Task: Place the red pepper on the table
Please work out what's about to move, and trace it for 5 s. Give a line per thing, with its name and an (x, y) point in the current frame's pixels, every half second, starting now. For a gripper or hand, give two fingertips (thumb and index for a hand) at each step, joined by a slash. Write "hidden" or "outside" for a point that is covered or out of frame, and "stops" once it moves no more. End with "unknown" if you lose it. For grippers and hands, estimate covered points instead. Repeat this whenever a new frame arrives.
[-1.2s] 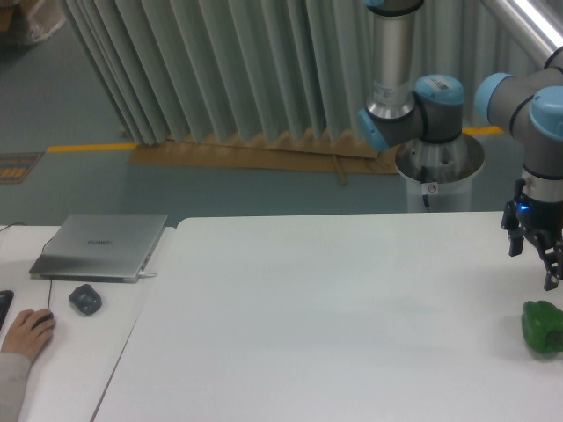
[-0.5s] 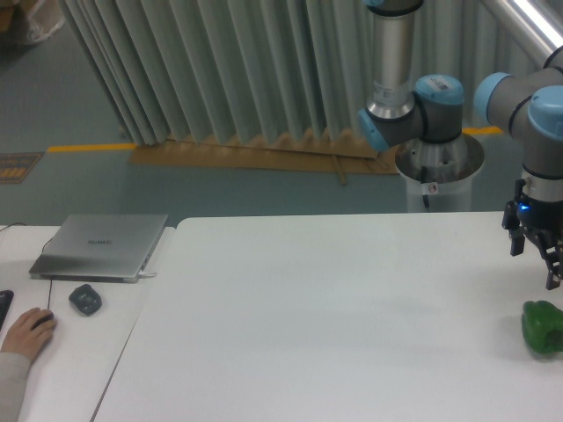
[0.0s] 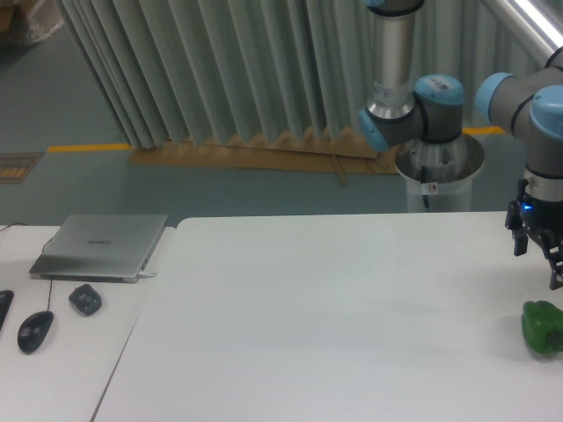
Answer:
red bell pepper: hidden hidden hidden hidden hidden hidden hidden hidden hidden (561, 253) (523, 278)
human hand: outside outside outside outside outside outside outside (19, 322)/(40, 310) (10, 317)/(27, 304) stops
gripper: (556, 285)/(521, 255) outside outside outside outside outside outside outside outside outside (526, 275)/(507, 255)

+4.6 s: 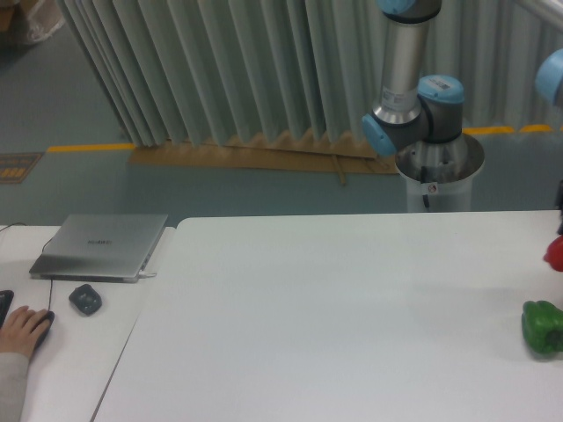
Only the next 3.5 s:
red bell pepper: (561, 253) (512, 285) (485, 312) (494, 323) (493, 323) (493, 329) (489, 333) (482, 332)
human hand: (9, 318)/(26, 307) (9, 318)/(27, 306) (10, 319)/(28, 308) (10, 319)/(28, 306) (10, 319)/(29, 308) (11, 318)/(30, 306) (10, 318)/(28, 306) (18, 321)/(39, 309)
gripper: outside (513, 287)/(493, 266) (498, 316)/(478, 298) (510, 328)/(489, 309) (507, 325)/(486, 306) (501, 330)/(478, 309) (517, 333)/(480, 303) (513, 325)/(475, 296)

